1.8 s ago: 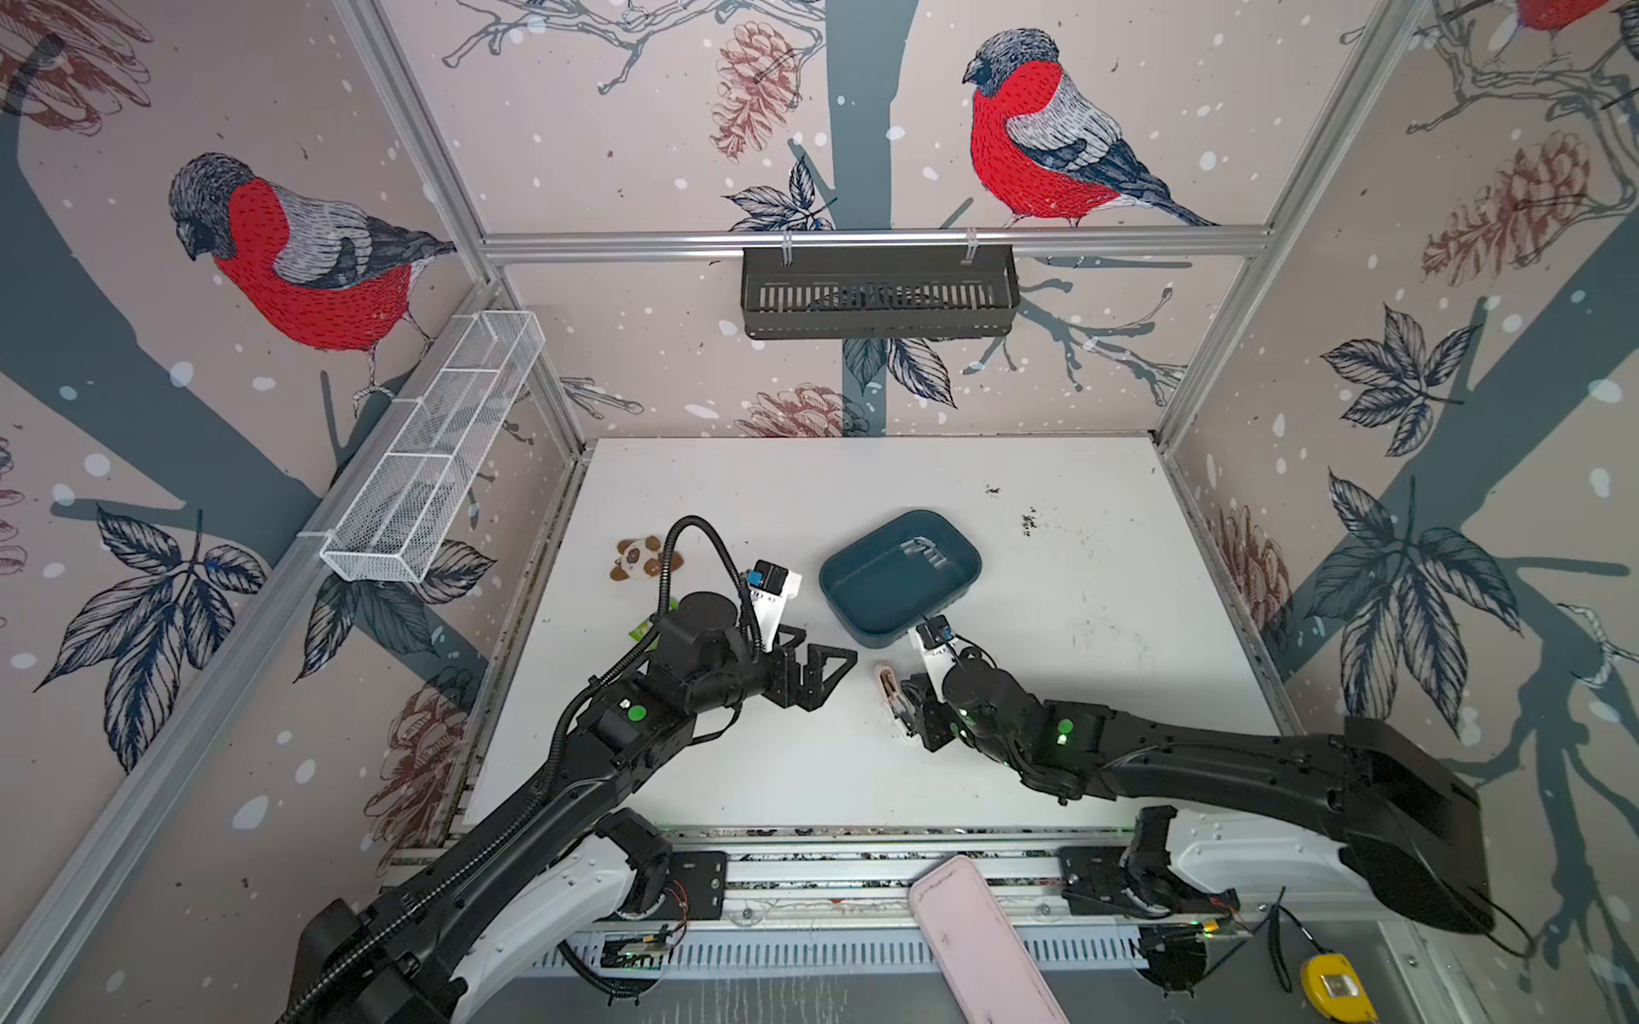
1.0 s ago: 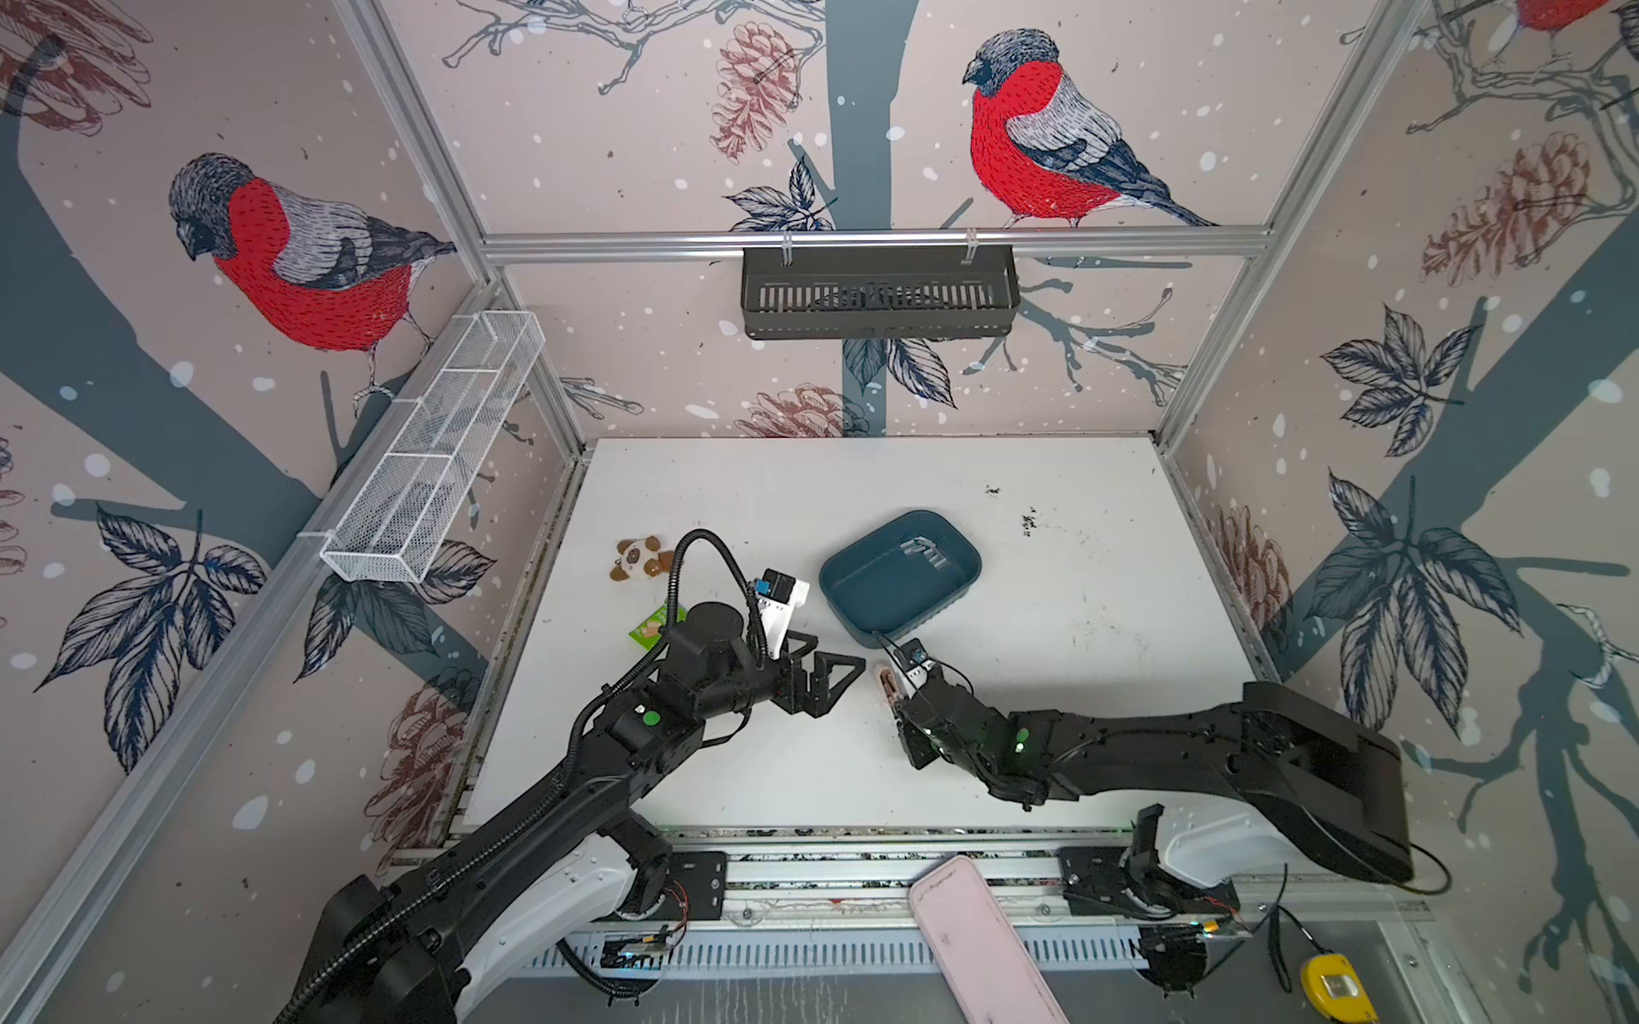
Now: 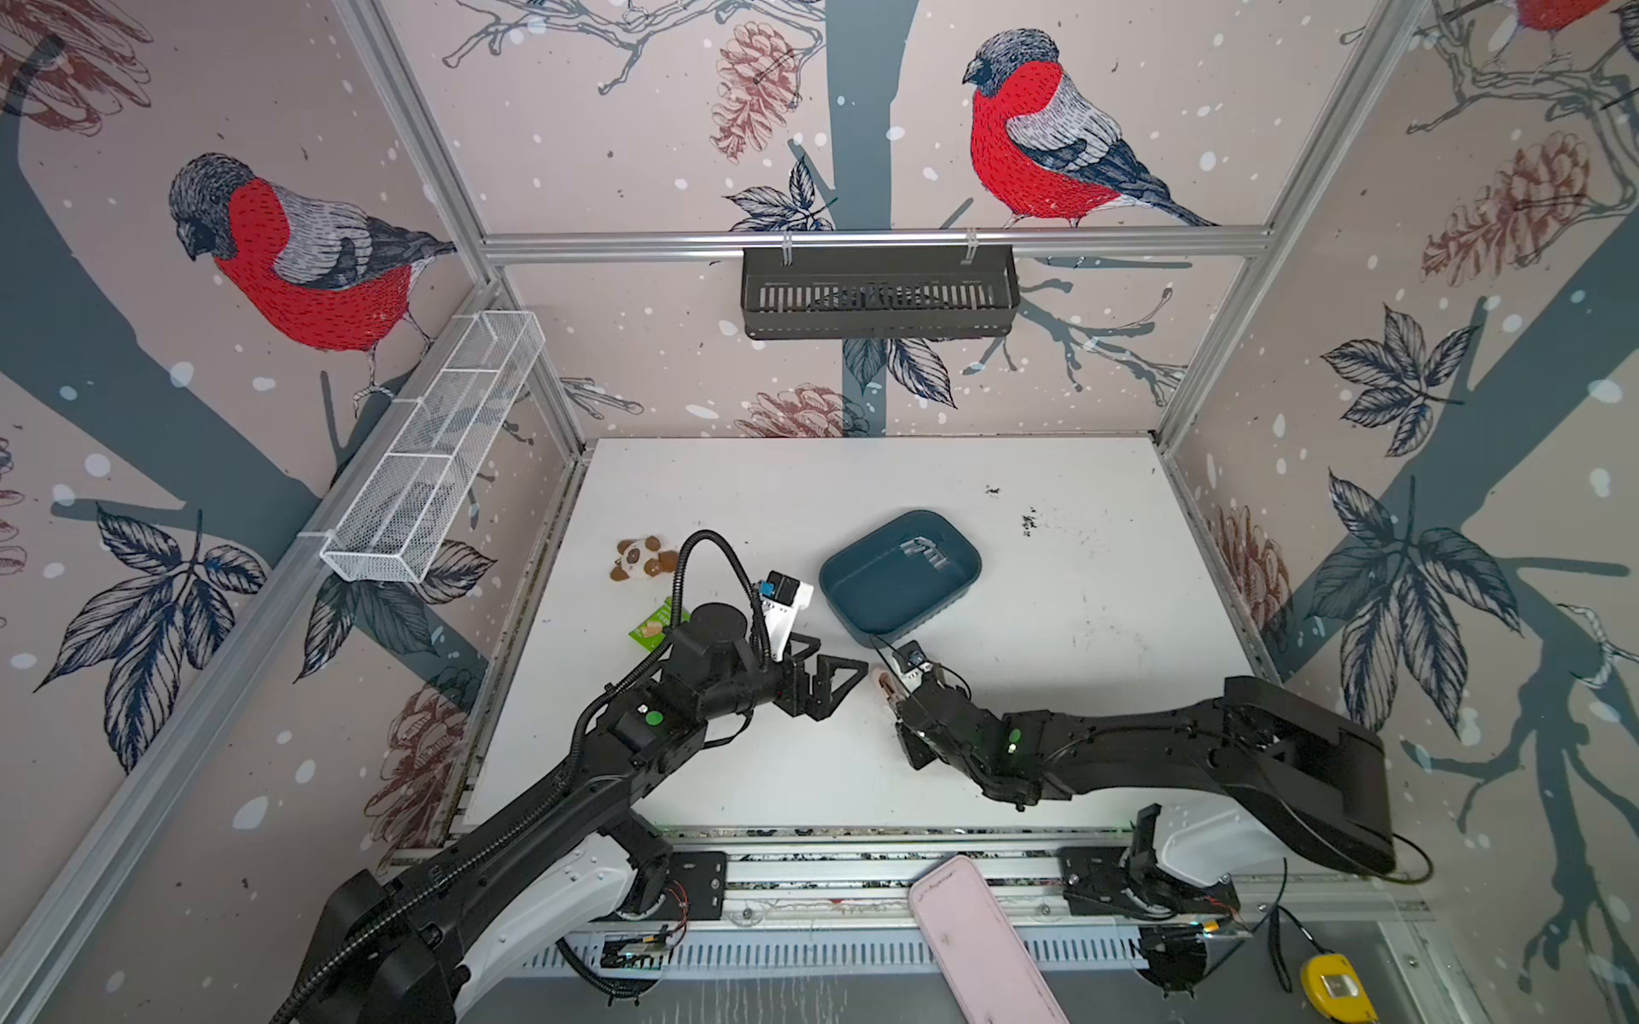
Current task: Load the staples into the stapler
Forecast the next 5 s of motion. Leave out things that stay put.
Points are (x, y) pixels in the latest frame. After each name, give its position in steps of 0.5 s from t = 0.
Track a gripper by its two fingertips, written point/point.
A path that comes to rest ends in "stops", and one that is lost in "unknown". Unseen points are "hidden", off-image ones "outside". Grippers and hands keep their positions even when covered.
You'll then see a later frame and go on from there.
left gripper: (868, 663)/(863, 671) (871, 666)/(866, 673) (871, 666)/(866, 673) (874, 668)/(869, 675) (881, 678)/(876, 686) (894, 687)/(889, 697) (899, 693)/(894, 701) (901, 694)/(895, 701) (904, 696)/(899, 704) (904, 691)/(899, 701) (814, 666)/(807, 676)
right gripper: (896, 709)/(899, 717) (899, 712)/(901, 719) (898, 711)/(901, 719) (897, 709)/(899, 717) (899, 710)/(902, 718) (903, 715)/(905, 723) (902, 715)/(905, 723) (901, 714)/(904, 722) (899, 714)/(901, 722) (896, 712)/(899, 719) (843, 727)/(848, 735)

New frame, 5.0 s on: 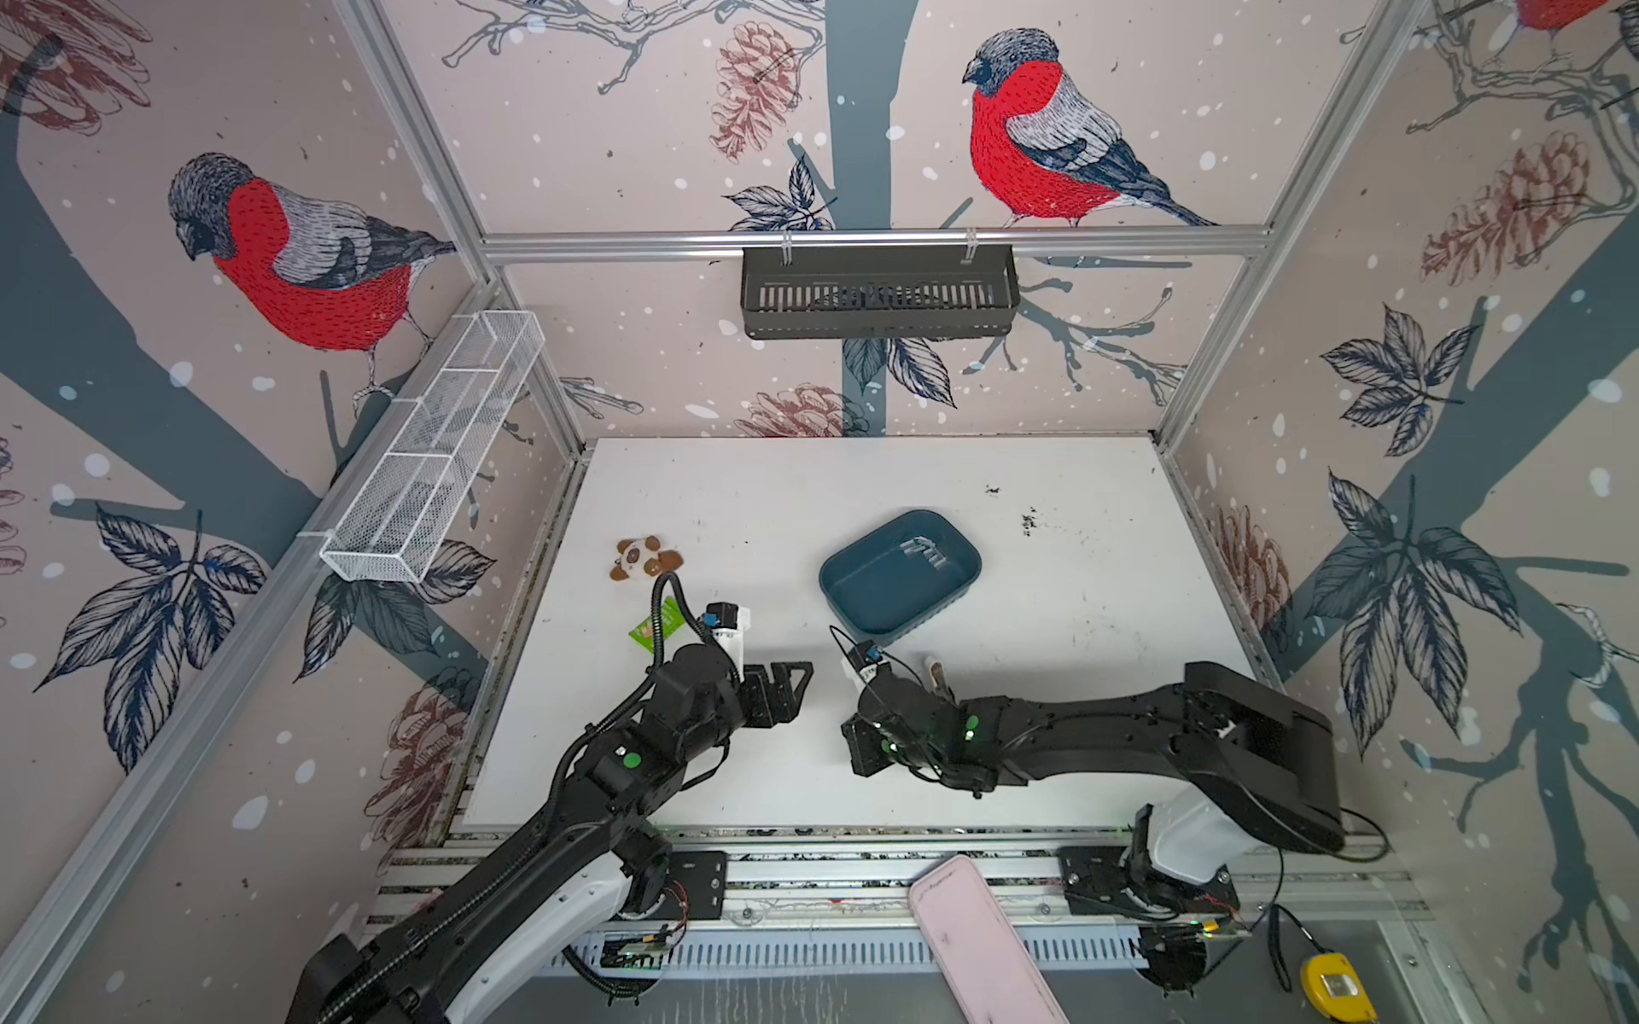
silver staple strip: hidden (837, 732) (837, 732) hidden hidden hidden hidden hidden (873, 625) (925, 591) (930, 589)
left gripper: (814, 666)/(807, 676) (799, 685)/(793, 695) (824, 722)/(817, 736) (853, 722)/(840, 742) (854, 725)/(840, 742) (847, 727)/(838, 738) (843, 727)/(837, 735) (845, 692)/(844, 700) (873, 625)/(871, 632) (922, 591)/(922, 599) (930, 586)/(930, 596)
right gripper: (843, 727)/(848, 735) (837, 723)/(844, 739) (876, 714)/(883, 729) (934, 713)/(939, 726) (953, 707)/(958, 719) (955, 707)/(960, 719) (957, 709)/(960, 719) (952, 691)/(950, 703) (948, 640)/(940, 655) (955, 596)/(950, 612) (948, 573)/(948, 596)

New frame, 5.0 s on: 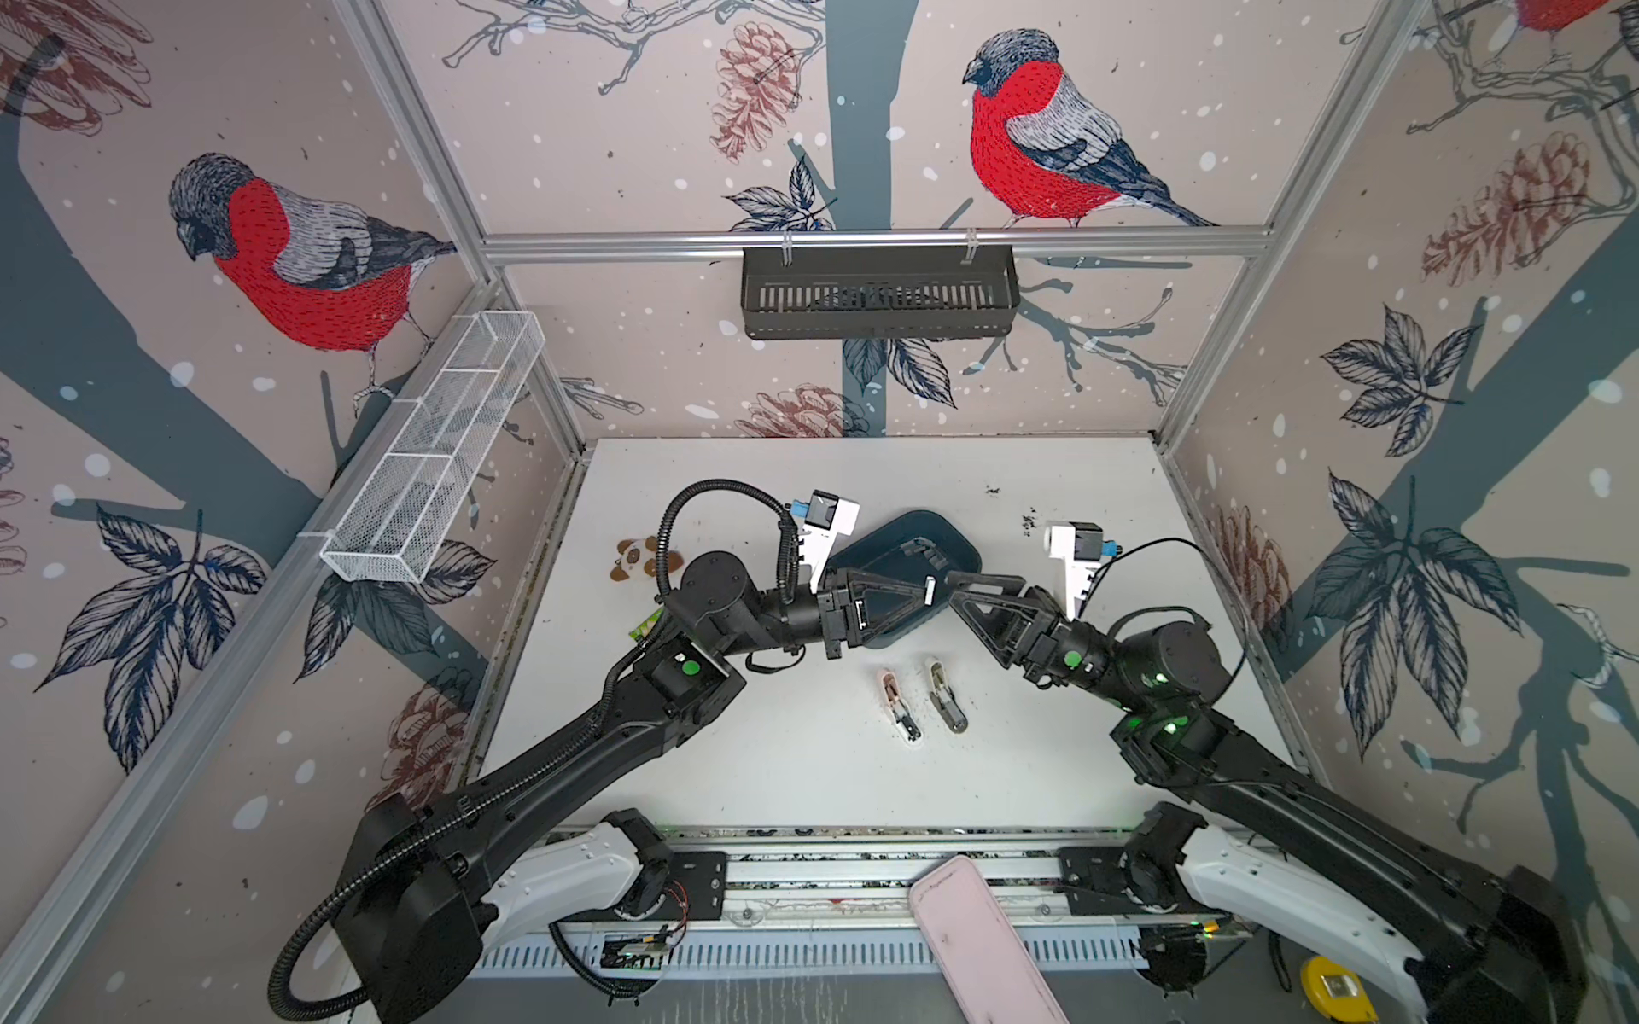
left gripper: (930, 586)/(930, 596) (930, 586)/(930, 596) (930, 588)/(930, 599) (930, 589)/(930, 599) (930, 587)/(930, 603) (881, 609)/(879, 622) (861, 627)/(858, 637) (863, 620)/(859, 630) (858, 589)/(853, 599) (871, 550)/(866, 563) (901, 538)/(891, 550)
right gripper: (948, 573)/(948, 596) (935, 567)/(937, 590) (926, 568)/(931, 587) (922, 570)/(928, 584) (924, 571)/(927, 584) (923, 595)/(925, 605) (922, 590)/(923, 598) (903, 568)/(905, 575) (881, 576)/(884, 584) (886, 558)/(889, 571) (958, 568)/(960, 581)

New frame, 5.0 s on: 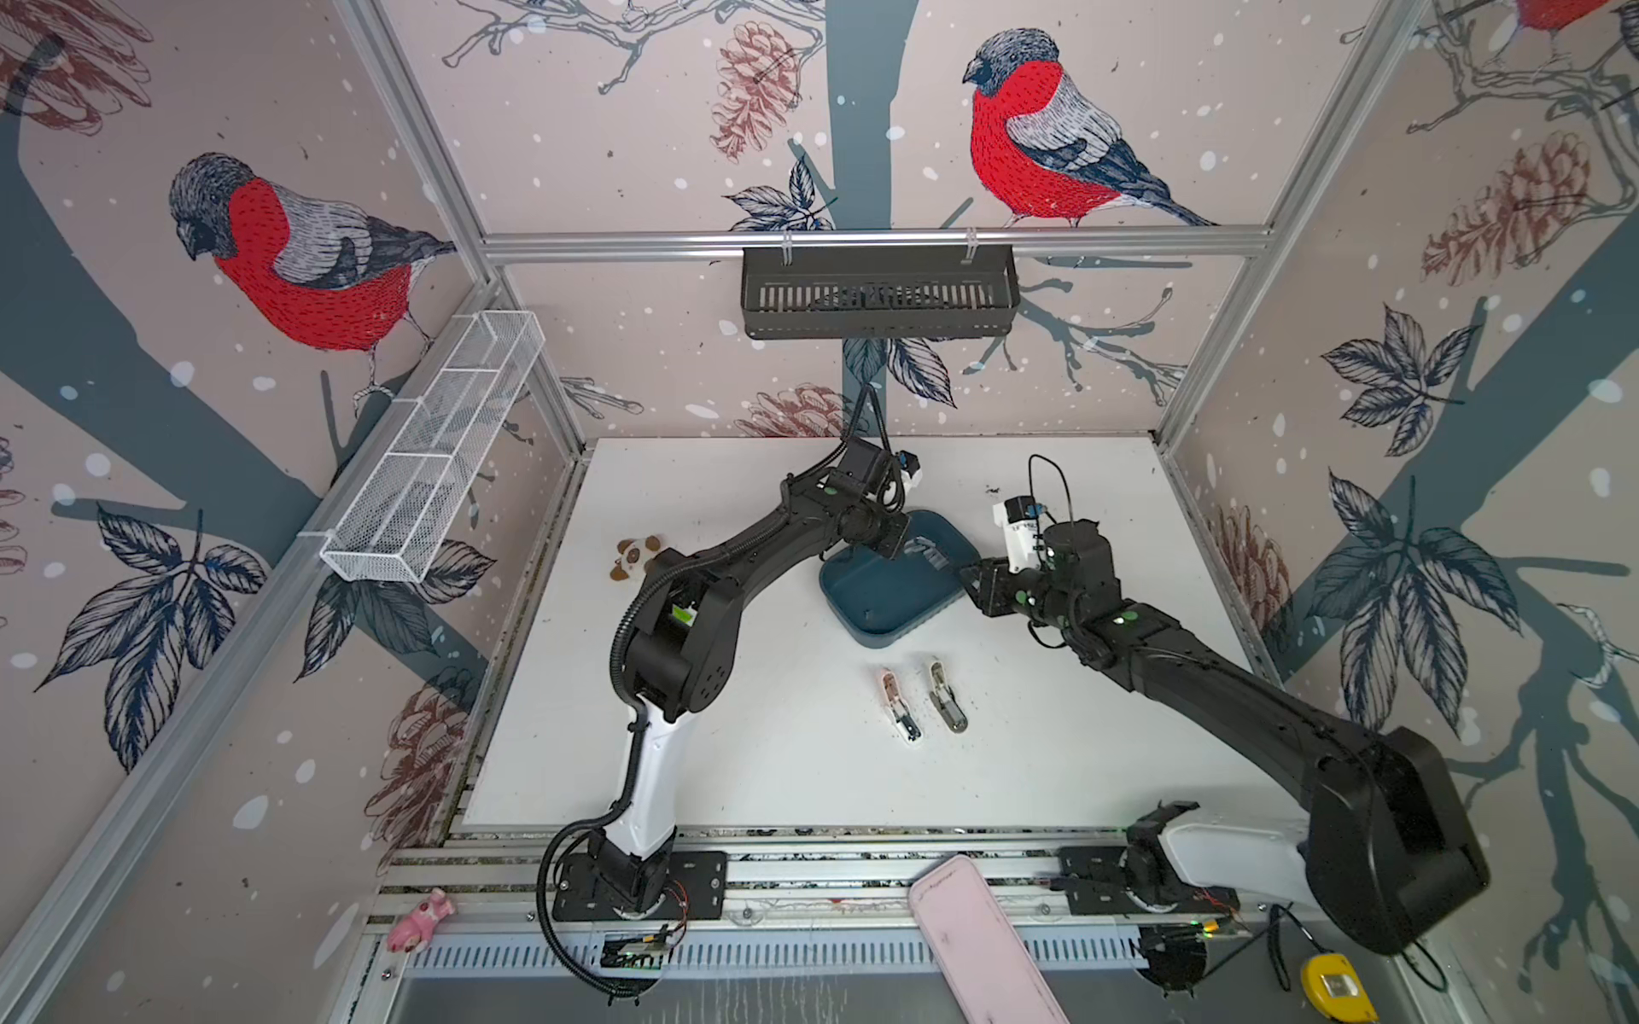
left gripper: (901, 538)/(891, 550) (914, 547)/(901, 558) (922, 554)/(907, 564) (923, 557)/(908, 567) (924, 560)/(909, 570) (923, 563)/(909, 573) (920, 559)/(909, 567) (919, 558)/(911, 566) (919, 560)/(911, 567) (914, 570)/(907, 575) (903, 589)/(896, 594)
right gripper: (958, 568)/(960, 581) (969, 573)/(972, 584) (976, 576)/(979, 587) (978, 577)/(980, 588) (980, 578)/(980, 588) (979, 580)/(981, 591) stops

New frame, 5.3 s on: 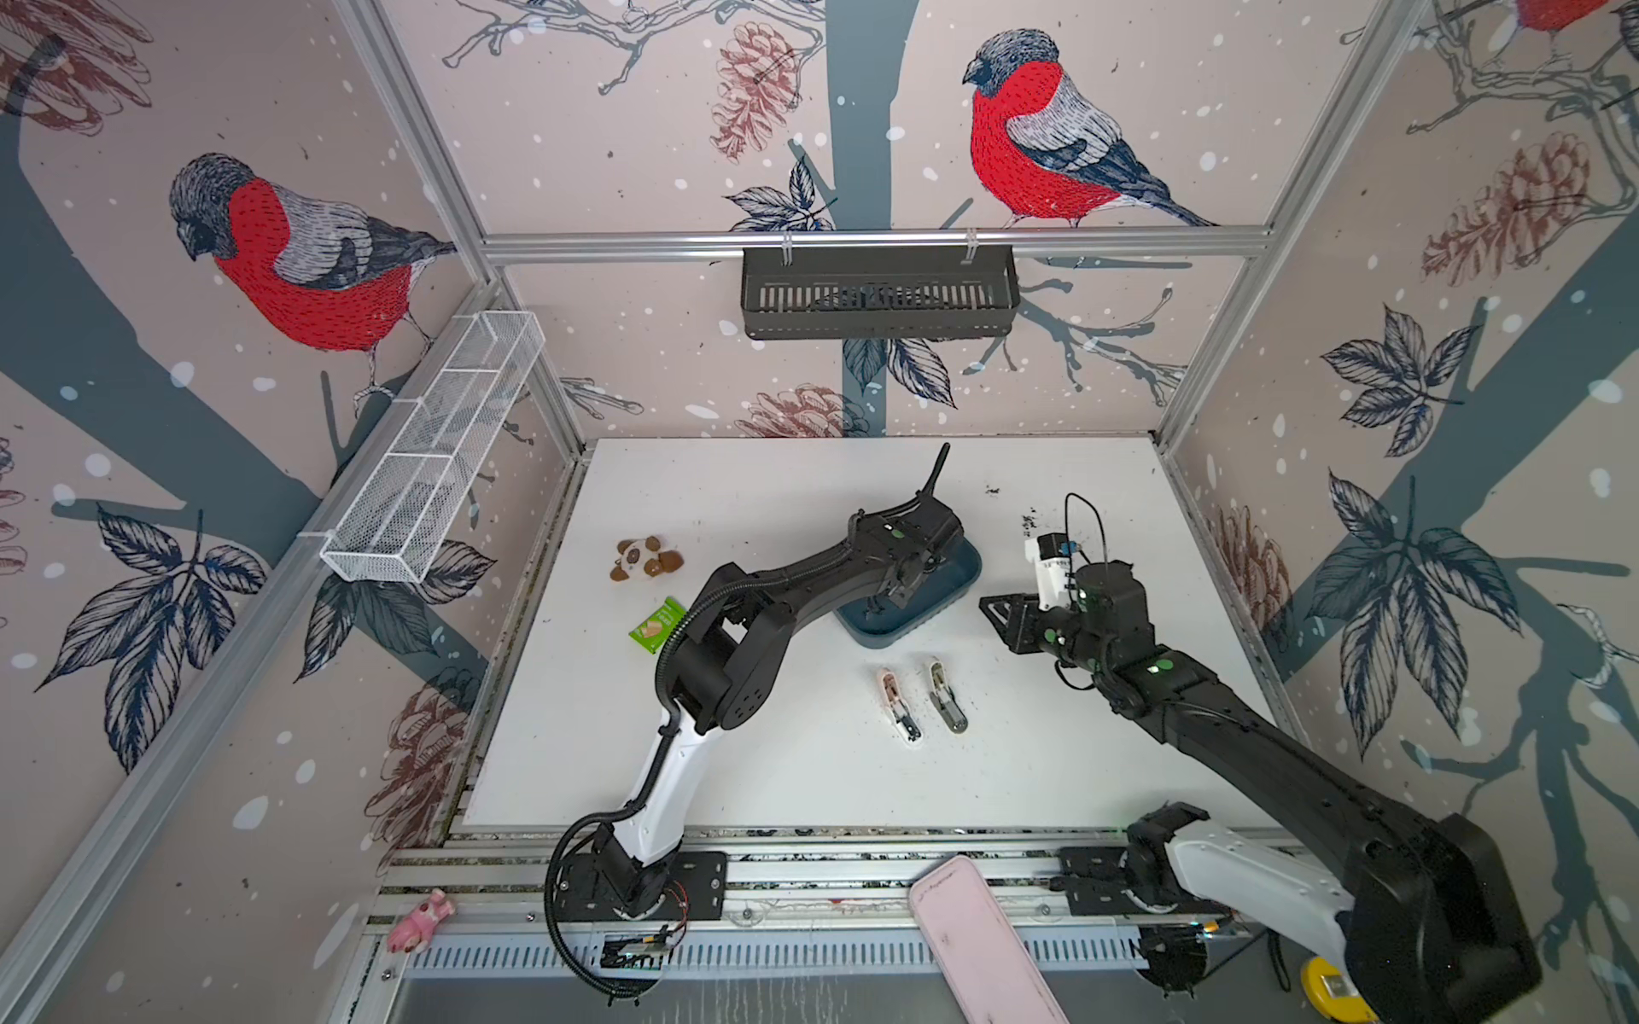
left gripper: (901, 596)/(894, 602) (894, 587)/(887, 592) (879, 588)/(872, 593) (833, 637)/(828, 642) (819, 674)/(814, 679) (818, 698)/(813, 703) (816, 711)/(811, 716) (814, 716)/(808, 721) (812, 712)/(803, 720) stops
right gripper: (978, 596)/(981, 607) (974, 601)/(977, 611) (968, 606)/(970, 616) (952, 615)/(953, 625) (945, 625)/(946, 635) (945, 630)/(945, 641) (945, 636)/(946, 646) stops

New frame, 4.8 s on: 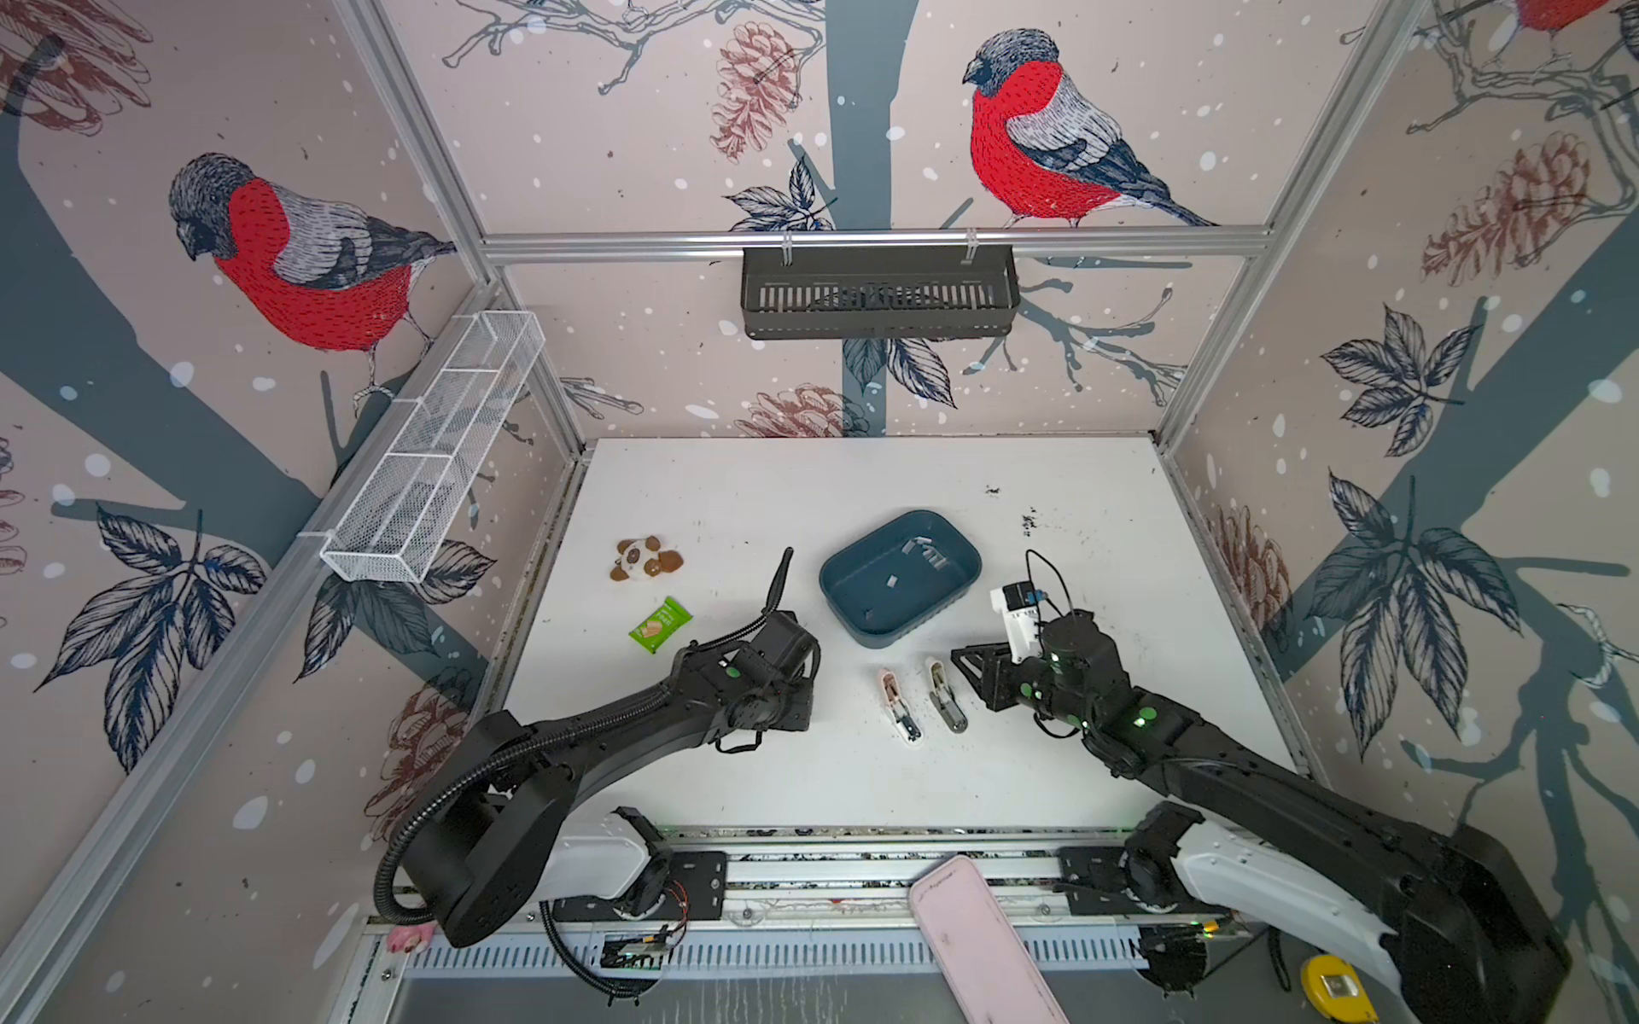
left gripper: (807, 717)/(796, 727) (804, 712)/(794, 722) (806, 716)/(798, 724) (809, 719)/(802, 726) (809, 717)/(804, 723) (812, 716)/(807, 721) (816, 707)/(811, 712) (839, 647)/(837, 654) (876, 598)/(873, 605) (892, 582)/(891, 590) (894, 579)/(894, 589)
right gripper: (950, 648)/(953, 658) (953, 645)/(953, 655) (955, 647)/(955, 657) (956, 648)/(956, 658) (958, 648)/(958, 658) (958, 648)/(958, 658) (956, 646)/(956, 657) (940, 627)/(938, 641) (928, 602)/(926, 618) (919, 580)/(919, 598) (912, 571)/(912, 589)

